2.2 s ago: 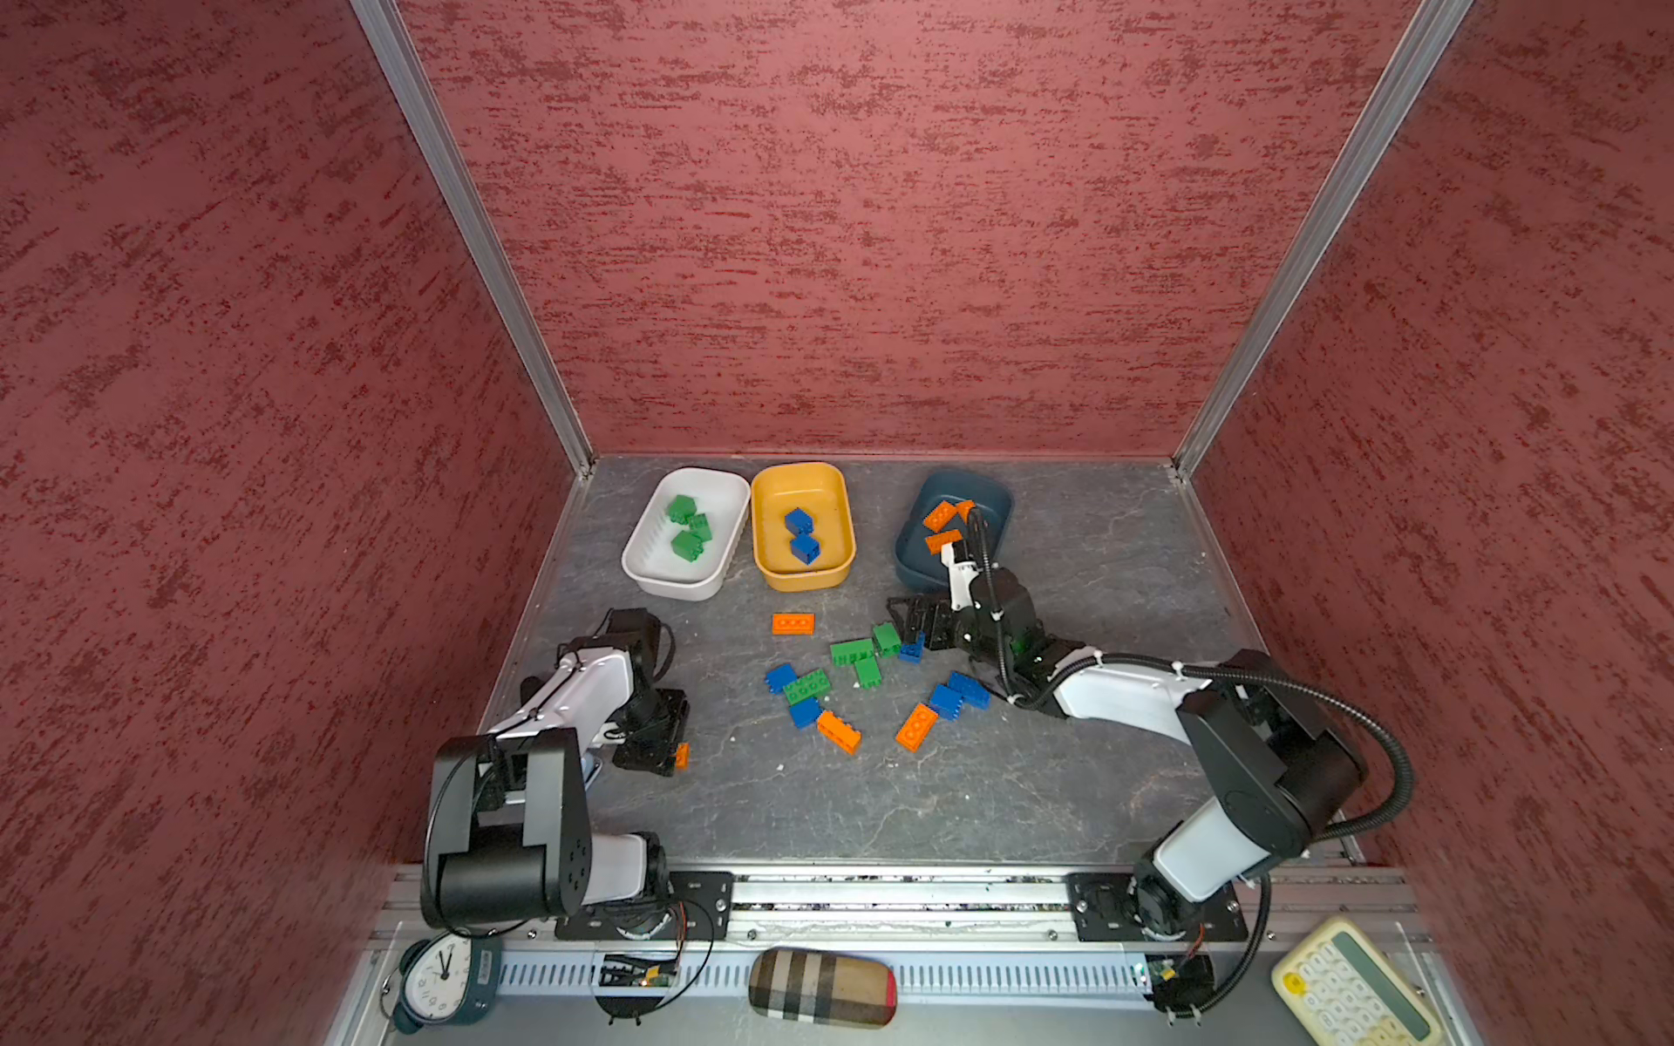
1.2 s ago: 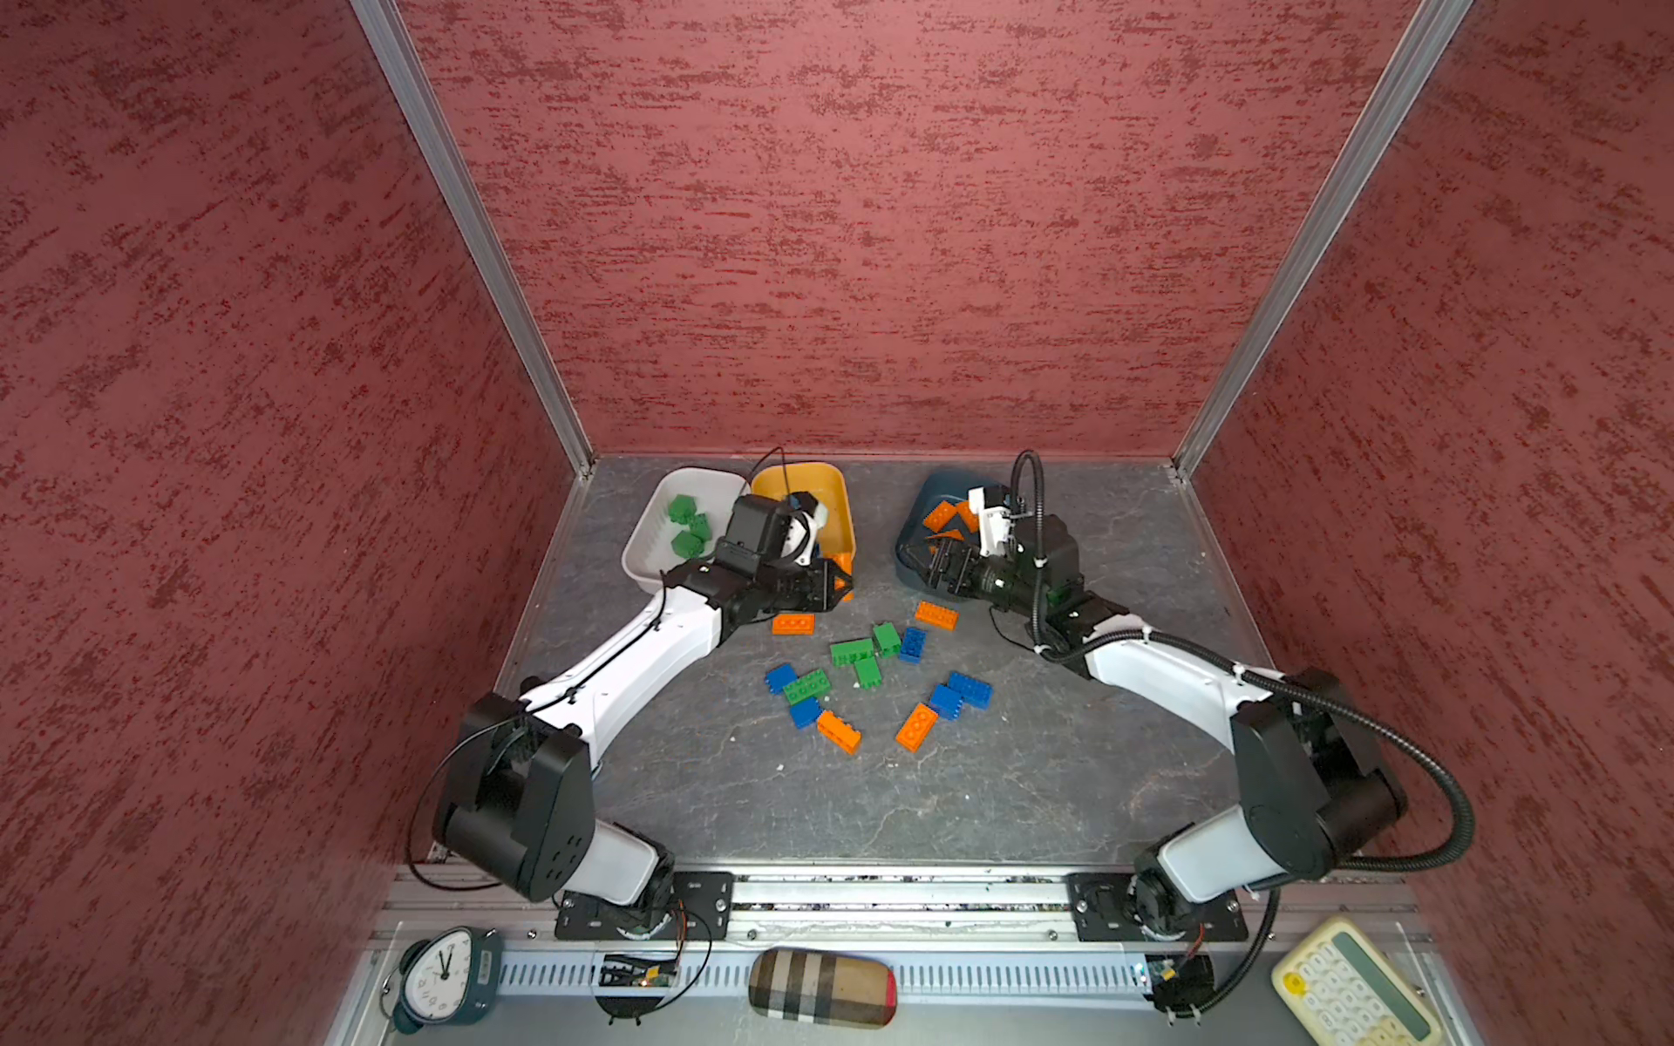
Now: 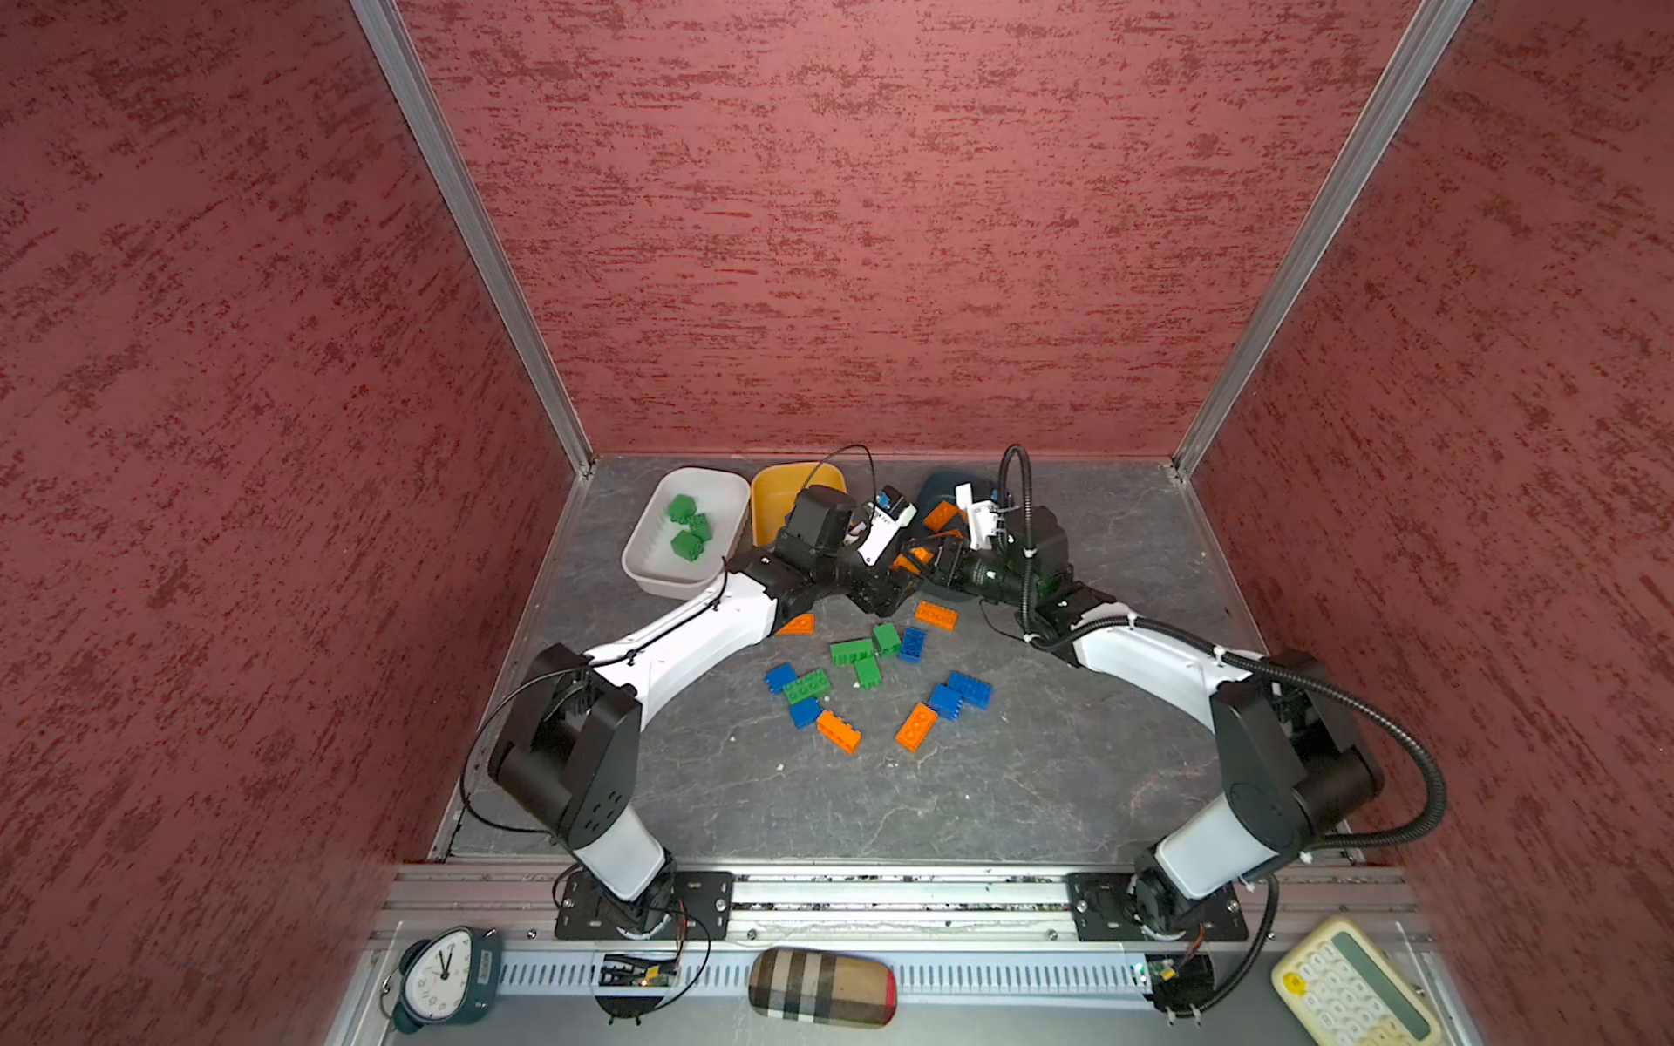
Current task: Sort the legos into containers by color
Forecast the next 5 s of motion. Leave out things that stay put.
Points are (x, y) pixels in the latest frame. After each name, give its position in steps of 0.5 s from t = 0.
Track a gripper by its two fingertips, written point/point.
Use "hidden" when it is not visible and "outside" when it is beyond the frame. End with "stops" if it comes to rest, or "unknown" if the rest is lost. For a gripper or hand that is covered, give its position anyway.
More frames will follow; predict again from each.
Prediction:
orange lego brick: (910, 560) (946, 553) (957, 560) (949, 570) (949, 570) (949, 570) (949, 570) (949, 570) hidden hidden hidden
long green lego brick: (850, 649) (850, 649) (850, 649) (850, 649) (850, 649) (850, 649) hidden hidden (787, 578) (710, 555) (684, 553)
robot's left gripper: (883, 553)/(919, 583) (794, 522)/(857, 536) (745, 539)/(808, 531) (757, 567)/(814, 558) (801, 598)/(851, 607) (830, 621)/(866, 648) (853, 644)/(867, 658) (849, 632)/(858, 640) (807, 578)/(819, 581) (686, 528)/(698, 523) (660, 533)/(677, 523)
robot's right gripper: (906, 545)/(913, 548) (958, 514)/(969, 517) (950, 519)/(979, 523) (942, 518)/(998, 522) (976, 539)/(1034, 545) (978, 528)/(1036, 534) (982, 531)/(1041, 538) (966, 540)/(1022, 543) (913, 559)/(965, 555) (881, 590)/(936, 580) (895, 641)/(948, 623)

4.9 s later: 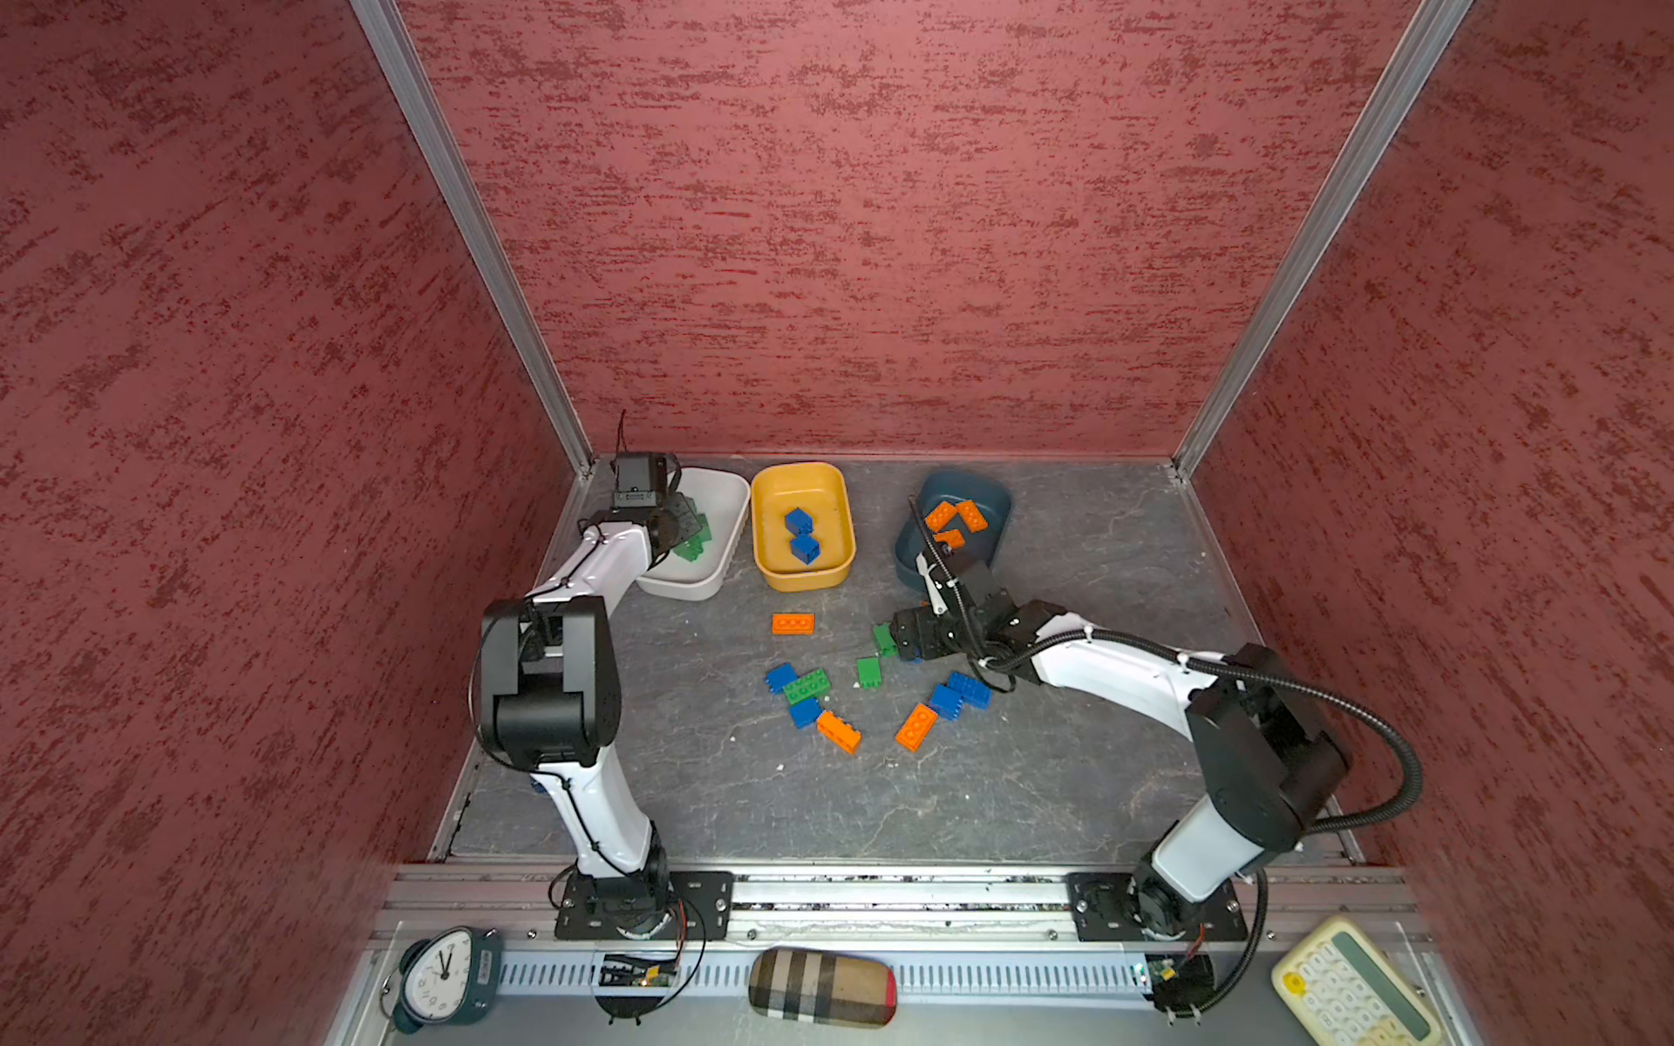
small blue lego brick: hidden hidden hidden hidden hidden (863, 583) (795, 533) hidden (777, 513) stops
robot's left gripper: (666, 528)/(678, 522) (638, 541)/(685, 511) (643, 542)/(695, 507) (644, 540)/(694, 503) (647, 543)/(698, 507) (655, 546)/(706, 512) (650, 550)/(703, 518) (648, 559)/(702, 527) (695, 560)/(753, 540) (708, 561)/(769, 548) (690, 577)/(752, 559)
robot's right gripper: (891, 631)/(945, 618) (906, 662)/(948, 624) (906, 666)/(931, 628) (900, 666)/(915, 636) (903, 661)/(915, 636) (849, 596)/(864, 573) (785, 549)/(805, 533) (762, 527)/(793, 506) (799, 554)/(846, 527) (849, 666)/(883, 635) (835, 755)/(860, 716)

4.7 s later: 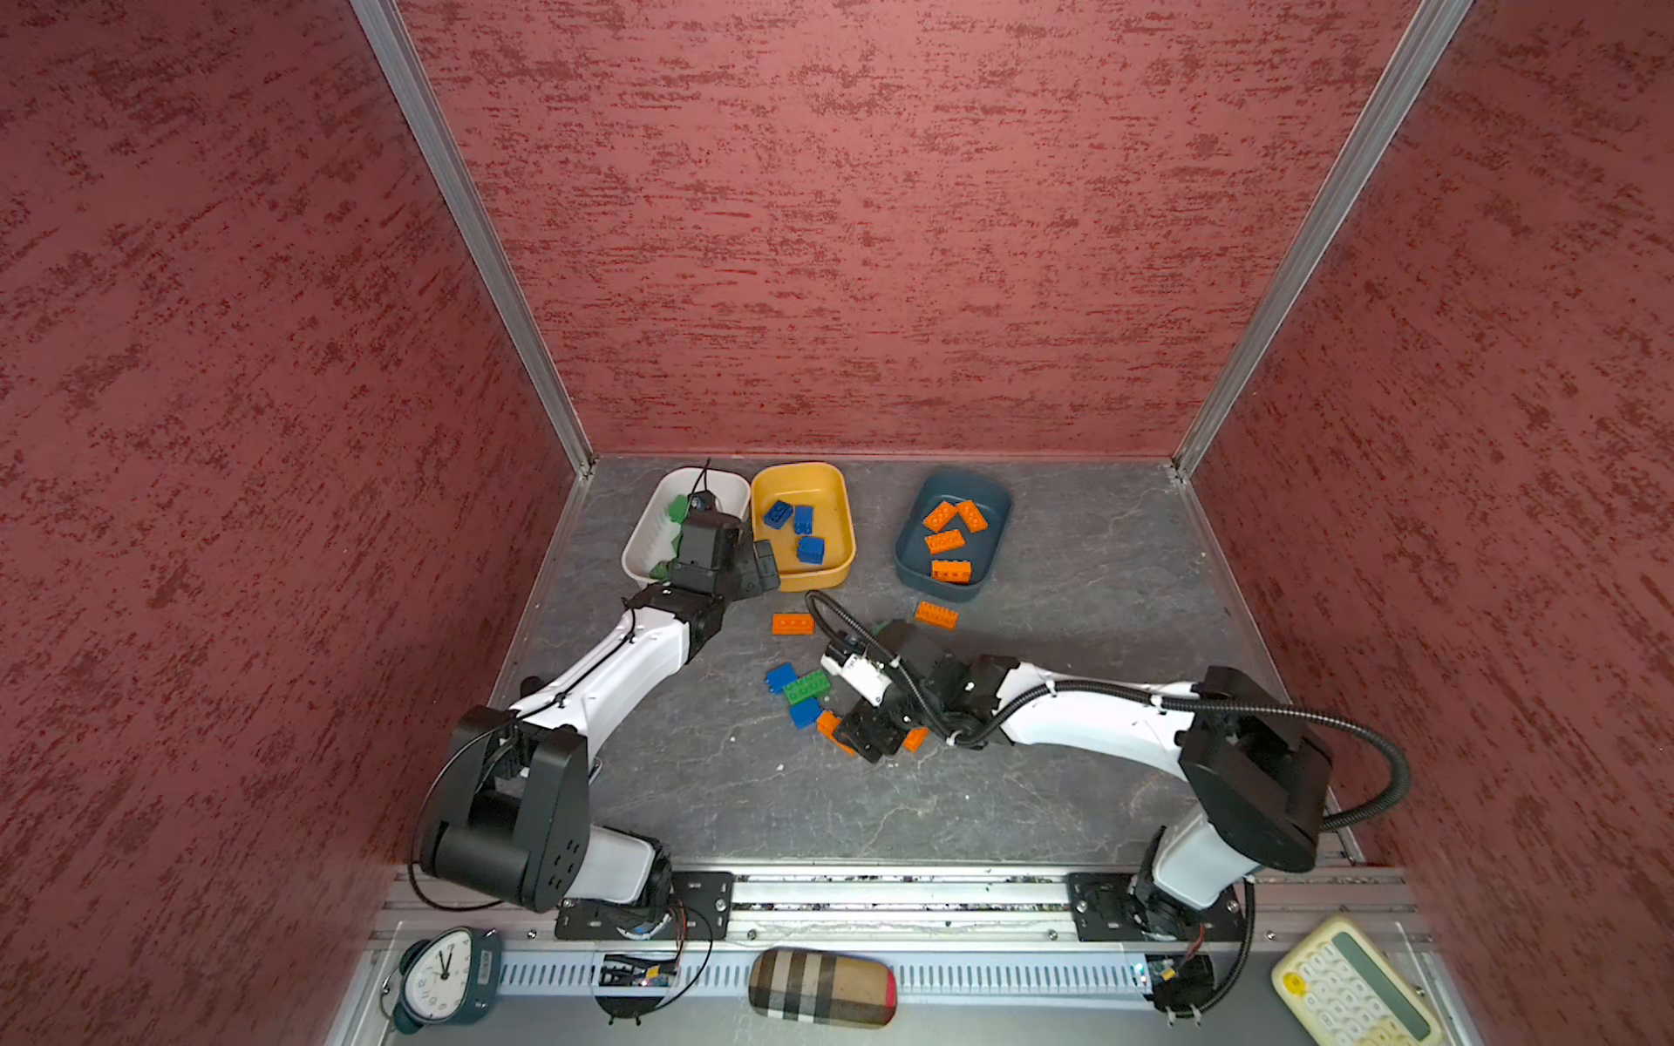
orange lego brick: (837, 730) (837, 730) (879, 671) (931, 598) (955, 552) (935, 547) stops
robot's left gripper: (704, 568)/(766, 554) (690, 583)/(750, 564) (691, 584)/(751, 565) (737, 583)/(797, 569) (790, 580)/(851, 570) (800, 576)/(861, 568) (801, 592)/(860, 582) (849, 610)/(908, 615) (859, 637)/(901, 645) (872, 636)/(891, 640) (840, 579)/(860, 579)
robot's right gripper: (837, 735)/(866, 694) (841, 755)/(860, 723) (839, 744)/(846, 731) (900, 635)/(911, 627) (969, 546)/(981, 546) (935, 509)/(947, 509) (933, 530)/(969, 534) (987, 522)/(1043, 535) (993, 527)/(1048, 543) (980, 525)/(1033, 539) (933, 557)/(986, 559)

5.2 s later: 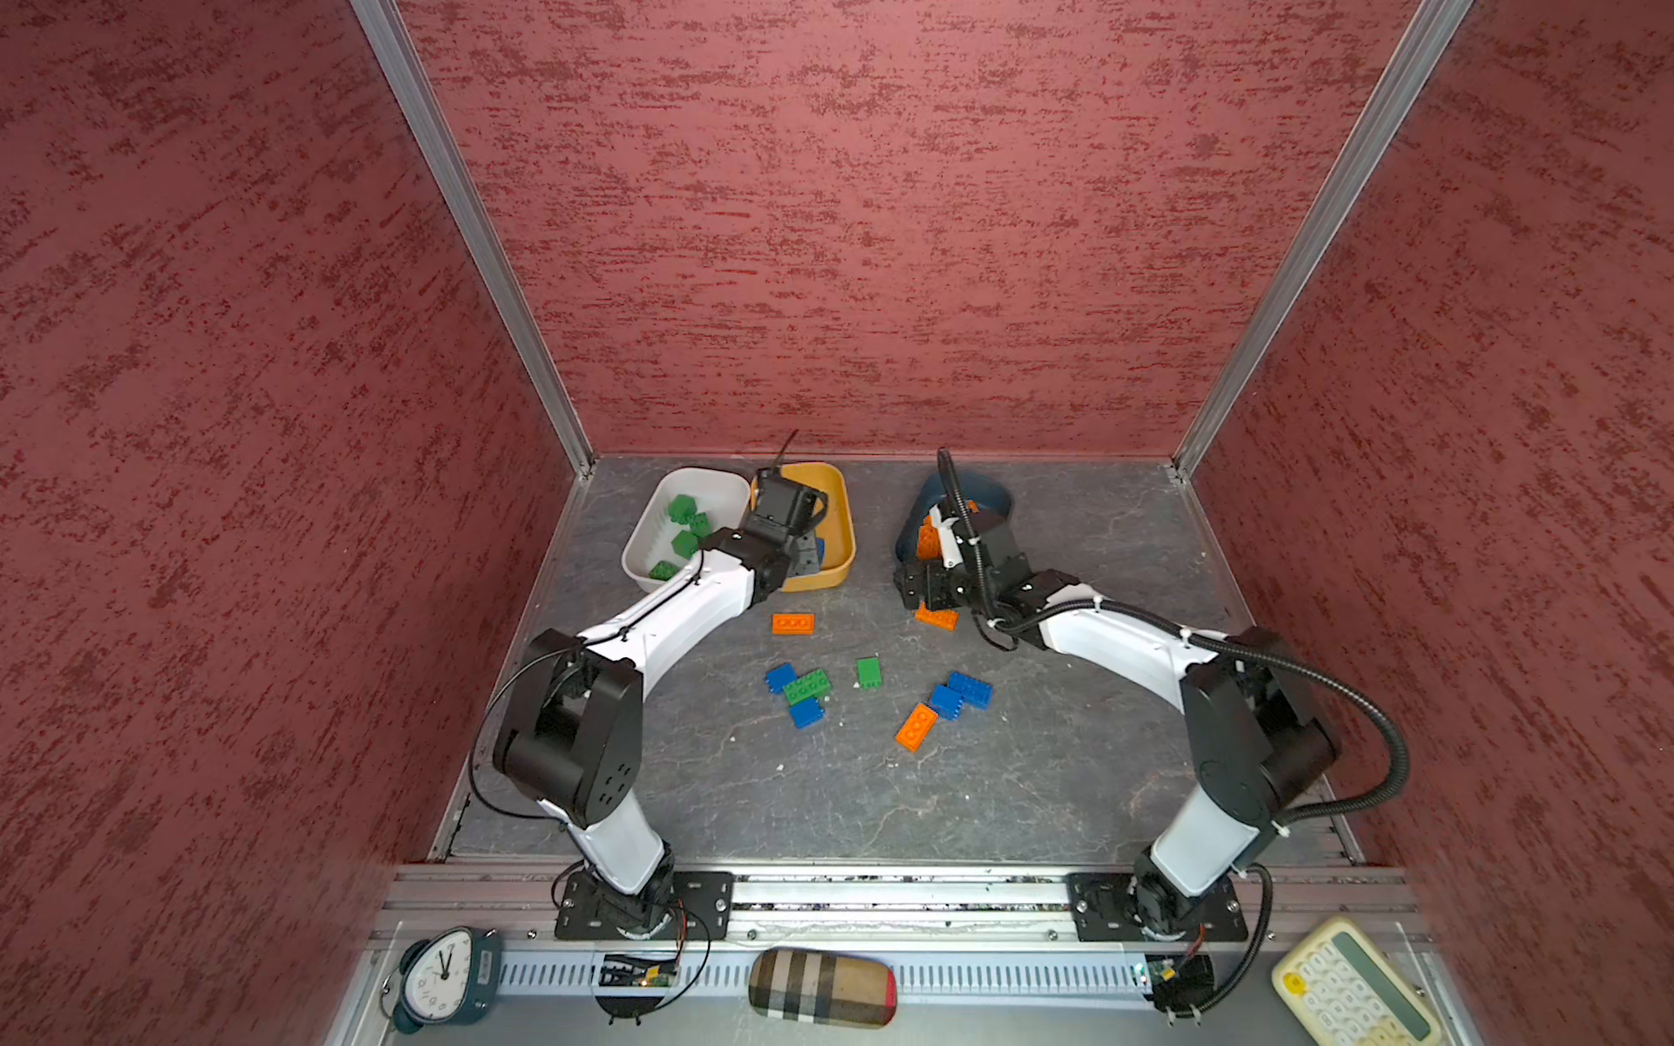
small blue lego brick: (803, 711) (803, 711) (803, 711) (803, 711) hidden hidden hidden (821, 565) (802, 546) (777, 548) (772, 549)
robot's left gripper: (778, 550)/(797, 547) (651, 541)/(686, 526) (668, 550)/(726, 526) (662, 565)/(720, 537) (660, 565)/(718, 537) (659, 565)/(717, 537) (659, 565)/(717, 537) (676, 567)/(735, 542) (710, 642)/(768, 610) (757, 695)/(821, 678) (774, 688)/(835, 681)
robot's right gripper: (898, 576)/(951, 568) (857, 613)/(903, 586) (826, 672)/(852, 625) (804, 741)/(803, 690) (806, 750)/(800, 710) (802, 739)/(796, 699) (801, 722)/(800, 712) (815, 585)/(819, 577) (802, 526)/(811, 521) (804, 517)/(834, 502) (868, 518)/(926, 508)

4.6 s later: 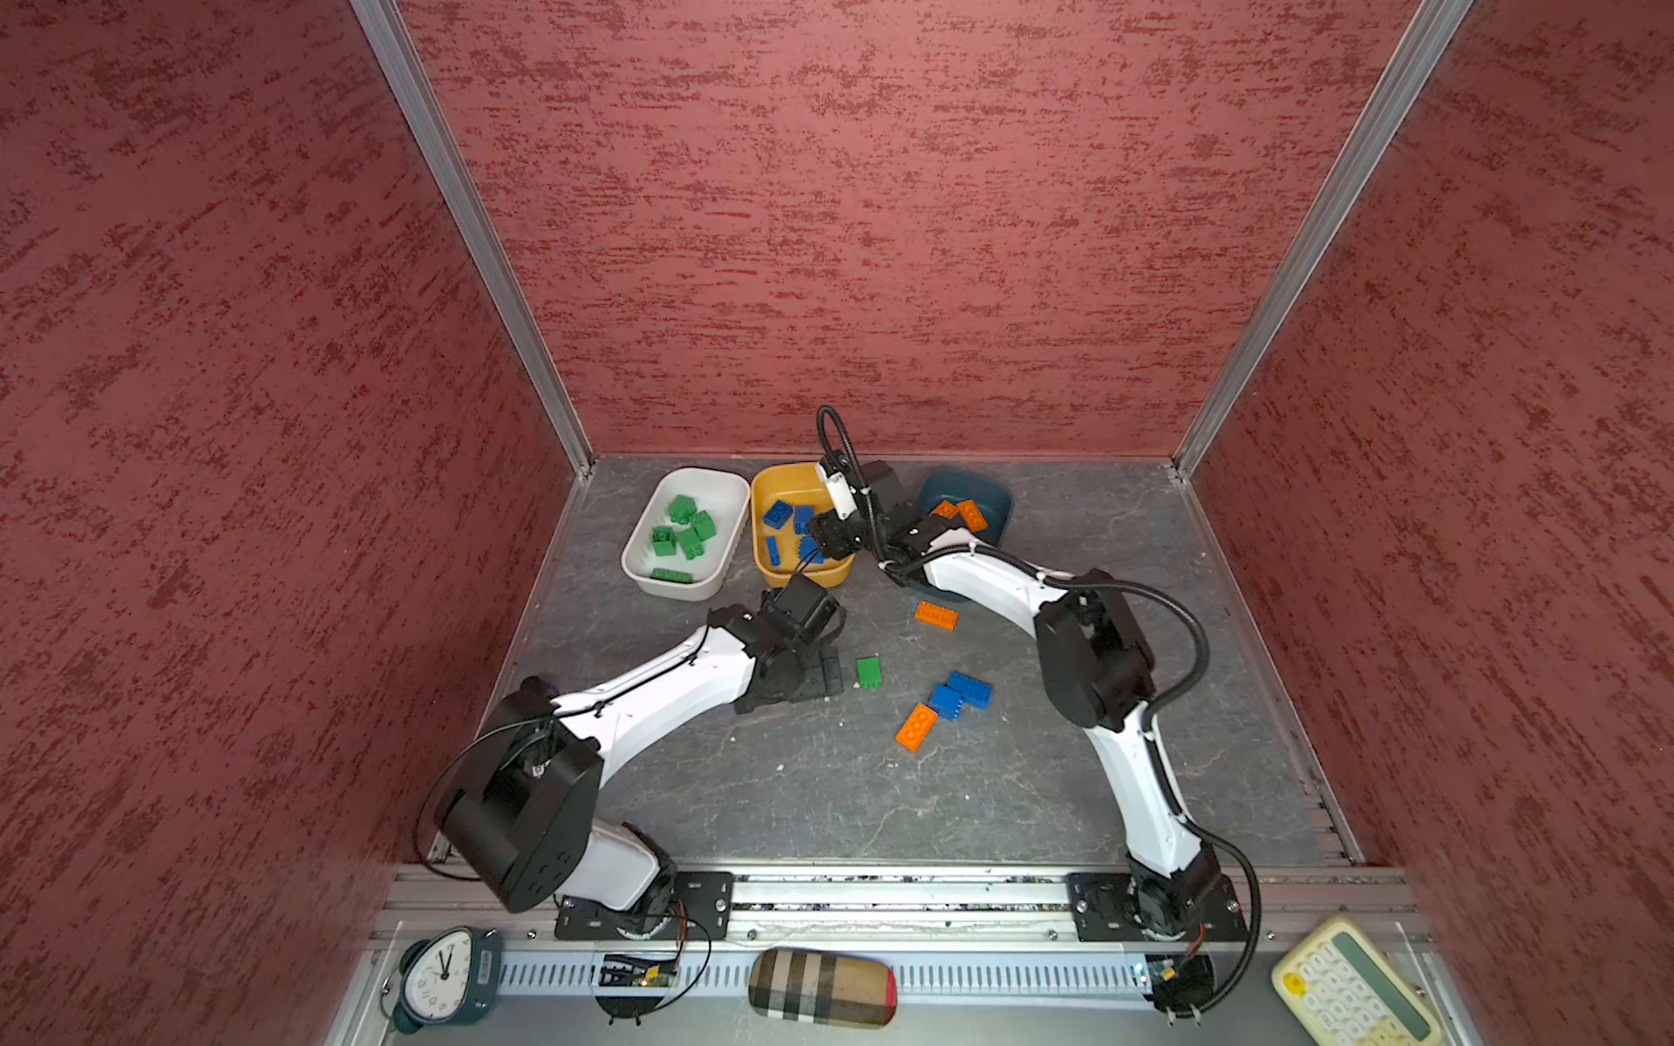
robot's left gripper: (763, 694)/(828, 681) (779, 683)/(837, 677) (781, 684)/(826, 679) (800, 677)/(841, 674) (793, 635)/(834, 633) (681, 554)/(721, 539) (662, 534)/(698, 519) (684, 500)/(716, 485) (694, 500)/(741, 475) (680, 515)/(732, 487) (647, 585)/(697, 545)
robot's right gripper: (813, 522)/(847, 506) (886, 528)/(945, 524) (932, 533)/(992, 545) (928, 533)/(987, 547) (906, 533)/(964, 540) (857, 554)/(911, 542) (834, 576)/(885, 557) (831, 574)/(883, 554) (819, 597)/(864, 562) (784, 675)/(799, 619) (775, 685)/(775, 638)

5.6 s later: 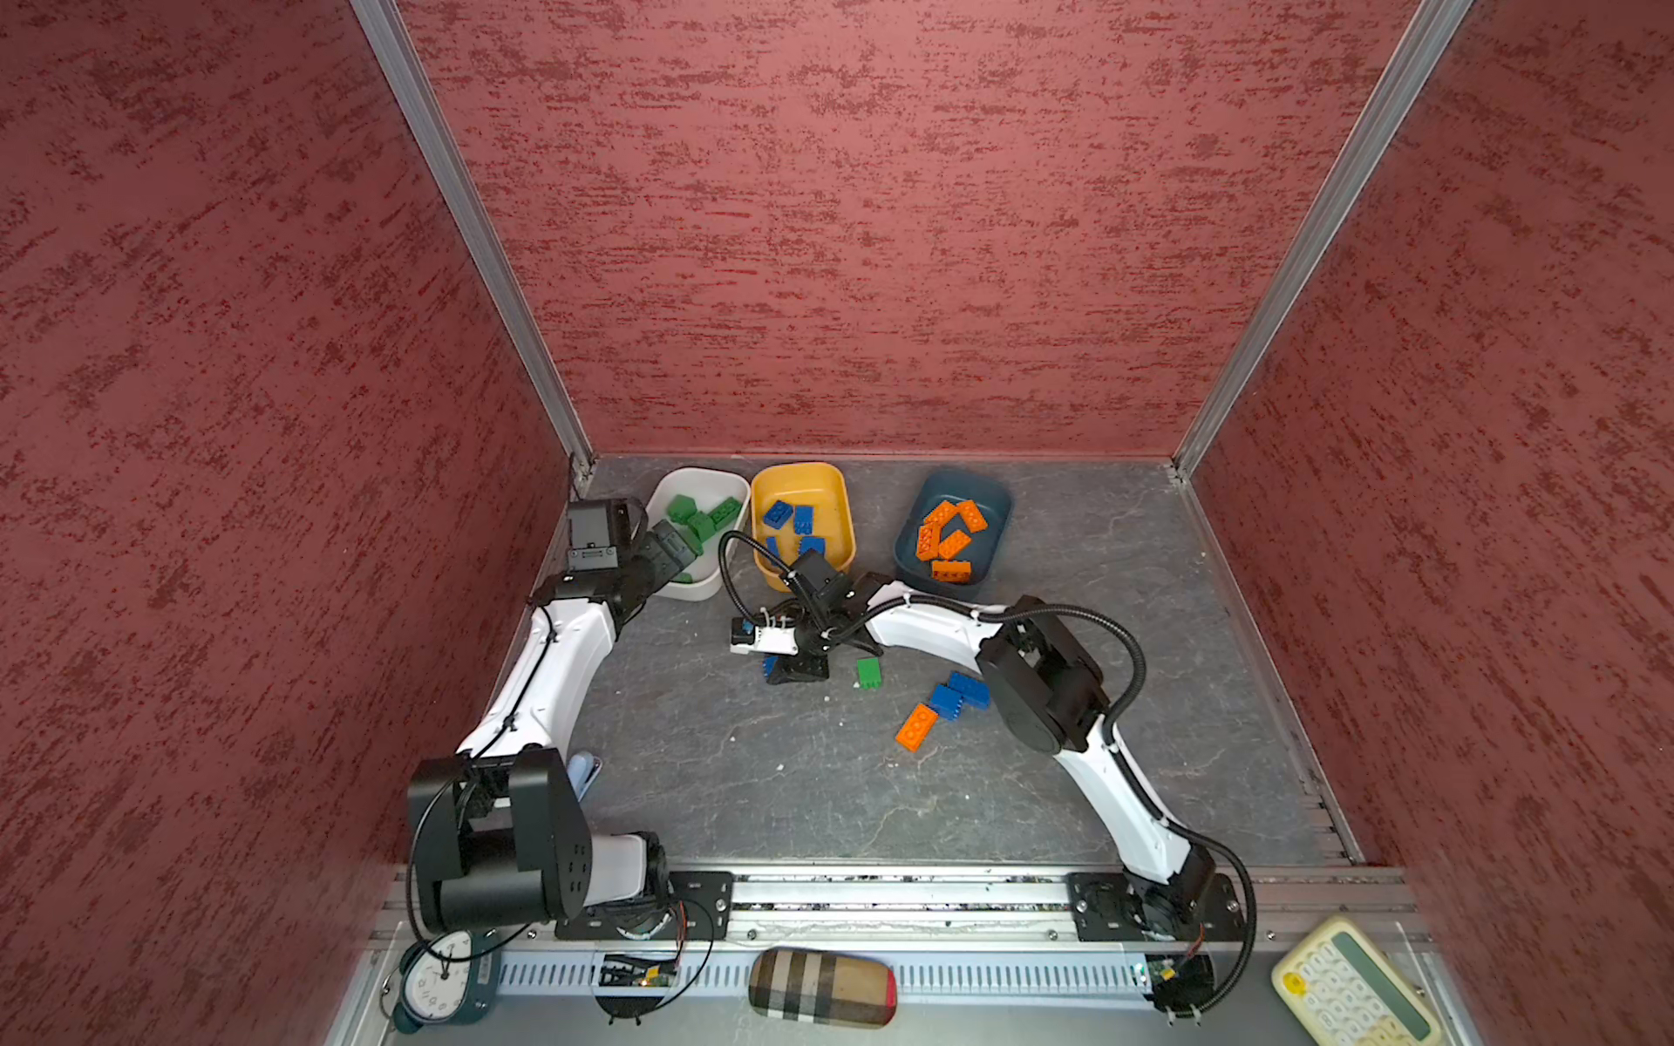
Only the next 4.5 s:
small blue lego brick: (777, 667) (777, 667) (782, 552) hidden (824, 528) (824, 528) hidden hidden (824, 528) (824, 528)
orange lego brick: hidden hidden (792, 622) (792, 622) (792, 622) (792, 622) (792, 622) (796, 626) (848, 585) (921, 518)
robot's left gripper: (633, 586)/(682, 544) (636, 584)/(684, 541) (640, 593)/(687, 549) (670, 592)/(722, 556) (747, 604)/(797, 576) (721, 595)/(765, 558) (691, 608)/(737, 567) (689, 613)/(735, 572) (690, 612)/(739, 574) (778, 591)/(838, 582)
robot's right gripper: (771, 682)/(770, 657) (776, 673)/(776, 654) (805, 516)/(817, 503) (816, 500)/(832, 490) (812, 528)/(841, 505) (818, 613)/(829, 573) (791, 636)/(794, 600) (798, 634)/(799, 618) (829, 605)/(833, 587) (951, 530)/(968, 527)

